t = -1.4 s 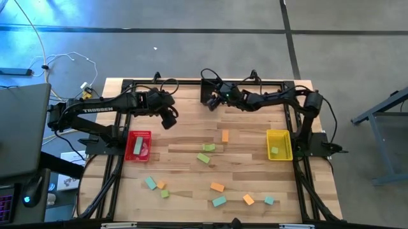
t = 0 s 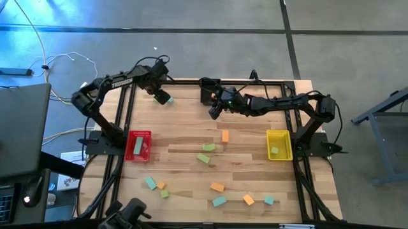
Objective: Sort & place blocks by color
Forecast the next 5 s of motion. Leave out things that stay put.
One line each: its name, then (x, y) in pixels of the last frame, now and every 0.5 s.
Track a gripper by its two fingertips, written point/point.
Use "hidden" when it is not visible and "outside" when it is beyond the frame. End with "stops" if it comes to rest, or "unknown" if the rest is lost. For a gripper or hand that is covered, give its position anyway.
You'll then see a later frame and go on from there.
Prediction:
green block: hidden hidden hidden (156, 98) (156, 98) (156, 98) (156, 98) hidden hidden (175, 109) (183, 107)
robot's left gripper: (155, 93)/(159, 97) (154, 95)/(159, 99) (153, 95)/(157, 99) (154, 94)/(158, 98) (153, 94)/(158, 98) (154, 96)/(159, 100) (155, 98)/(159, 102) (154, 101)/(157, 104) (166, 105)/(168, 107) (179, 107)/(180, 109) (186, 105)/(185, 106)
robot's right gripper: (209, 102)/(213, 97) (209, 103)/(214, 98) (209, 103)/(214, 98) (209, 103)/(214, 98) (209, 103)/(214, 99) (209, 104)/(213, 99) (210, 105)/(214, 101) (209, 108)/(213, 103) (207, 114)/(211, 109) (201, 122)/(202, 115) (196, 124)/(197, 116)

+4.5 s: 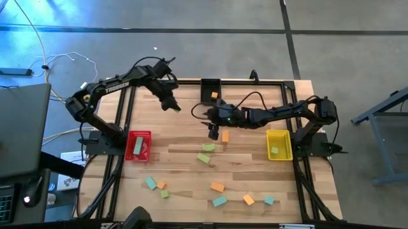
green block: (175, 109) (183, 107) (190, 110) (198, 114) (201, 114) (205, 114) (217, 120) hidden hidden hidden hidden
robot's left gripper: (179, 107)/(180, 109) (186, 105)/(185, 106) (193, 108)/(192, 110) (199, 111)/(198, 113) (202, 111)/(200, 113) (202, 106)/(202, 110) (195, 103)/(197, 109) (194, 103)/(196, 109) (198, 115)/(198, 121) (199, 126)/(198, 133) (196, 129)/(195, 136)
robot's right gripper: (201, 122)/(202, 115) (196, 124)/(197, 116) (194, 118)/(195, 110) (194, 116)/(196, 108) (195, 114)/(197, 110) (203, 116)/(205, 112) (215, 124)/(217, 120) (237, 124)/(241, 120) (260, 127)/(264, 125) (275, 135)/(279, 134) (275, 138)/(280, 137)

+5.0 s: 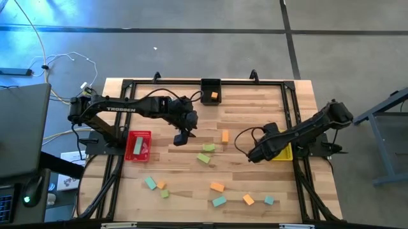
robot's left gripper: (196, 129)/(195, 136) (196, 129)/(195, 136) (197, 129)/(195, 136) (197, 129)/(195, 136) (197, 129)/(195, 136) (196, 127)/(195, 134) (196, 126)/(195, 134) (197, 125)/(196, 132) (198, 124)/(198, 131) (198, 120)/(197, 128) (189, 110)/(190, 117)
robot's right gripper: (275, 138)/(280, 137) (280, 141)/(285, 140) (280, 141)/(285, 140) (279, 144)/(284, 144) (276, 144)/(282, 143) (279, 144)/(284, 144) (279, 144)/(286, 144) (278, 143)/(286, 142) (272, 143)/(280, 142) (259, 133)/(267, 132) (241, 125)/(248, 122)

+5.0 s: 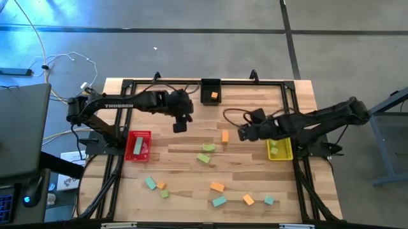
long orange block: (225, 136) (225, 136) (225, 136) (225, 136) (225, 136) (225, 136) (225, 136) hidden hidden hidden (209, 97)
robot's left gripper: (189, 110)/(190, 117) (182, 100)/(184, 107) (181, 99)/(183, 106) (182, 99)/(183, 106) (182, 99)/(183, 106) (182, 99)/(183, 106) (182, 99)/(183, 107) (182, 99)/(183, 107) (182, 100)/(183, 107) (181, 99)/(183, 106) (178, 100)/(181, 106)
robot's right gripper: (241, 125)/(248, 122) (227, 115)/(232, 111) (225, 112)/(232, 108) (222, 125)/(229, 122) (221, 132)/(229, 130) (221, 136)/(229, 134) (222, 137)/(229, 136) (222, 139)/(230, 138) (224, 137)/(228, 136) (218, 127)/(222, 125) (208, 105)/(211, 103)

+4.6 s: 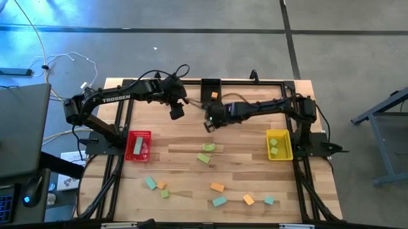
robot's left gripper: (181, 98)/(183, 105) (177, 100)/(181, 107) (172, 114)/(175, 120) (170, 127)/(171, 135) (168, 137)/(168, 145) (164, 150)/(162, 158) (156, 166)/(152, 175) (153, 178)/(148, 185) (155, 178)/(149, 185) (153, 178)/(147, 185) (151, 180)/(147, 184)
robot's right gripper: (215, 122)/(219, 120) (208, 101)/(212, 99) (209, 91)/(212, 90) (208, 93)/(212, 91) (207, 92)/(211, 90) (199, 88)/(203, 85) (198, 79)/(202, 76) (202, 84)/(206, 81) (201, 90)/(205, 86) (200, 97)/(203, 93) (203, 100)/(206, 96)

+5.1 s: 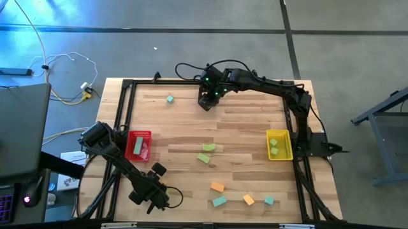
robot's left gripper: (150, 180)/(148, 184) (151, 178)/(149, 181) (149, 153)/(149, 157) (136, 139)/(138, 142) (135, 140)/(139, 143) (136, 142)/(140, 145) (135, 140)/(142, 145) (136, 140)/(142, 145) (139, 137)/(144, 144) stops
robot's right gripper: (203, 101)/(207, 97) (207, 102)/(210, 98) (213, 111)/(215, 106) (216, 118)/(218, 112) (224, 131)/(225, 126) (220, 144)/(220, 139) (214, 147)/(214, 141) (211, 148)/(210, 140) (211, 149)/(210, 141) (210, 150)/(209, 142) (212, 153)/(211, 145)

